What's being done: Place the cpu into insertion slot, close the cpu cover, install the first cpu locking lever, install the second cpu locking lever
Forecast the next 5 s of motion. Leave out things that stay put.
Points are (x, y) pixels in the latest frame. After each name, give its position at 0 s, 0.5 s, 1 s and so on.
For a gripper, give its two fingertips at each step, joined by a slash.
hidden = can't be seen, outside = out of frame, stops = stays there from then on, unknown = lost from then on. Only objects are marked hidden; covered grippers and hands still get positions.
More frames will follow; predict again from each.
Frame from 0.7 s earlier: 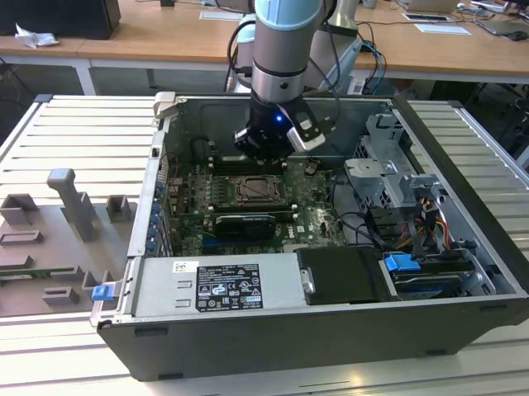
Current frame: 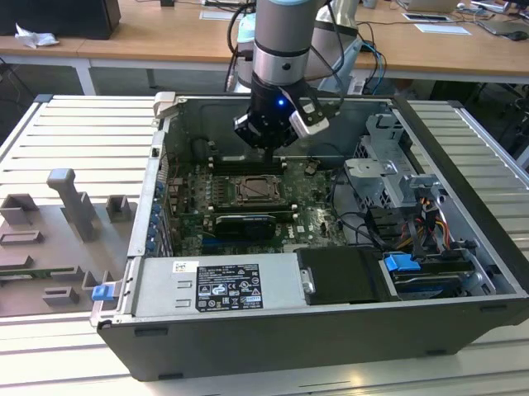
gripper: (267, 162)/(267, 162) (268, 165)/(268, 165) (269, 170)/(268, 170) (269, 172)/(269, 172) (269, 171)/(268, 171) (268, 181)/(268, 181) (267, 189)/(267, 189) (263, 191)/(263, 191) (252, 193)/(252, 193) (246, 196)/(246, 196) (244, 199)/(243, 199)

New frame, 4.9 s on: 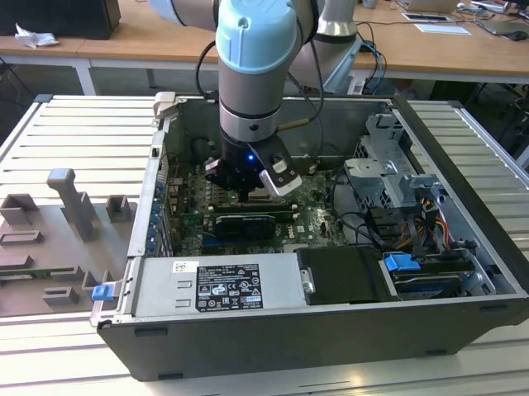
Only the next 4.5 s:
gripper: (244, 199)/(244, 199) (242, 198)/(242, 198) (240, 198)/(239, 198) (239, 200)/(238, 200) (238, 202)/(238, 202) (236, 204)/(236, 204) stops

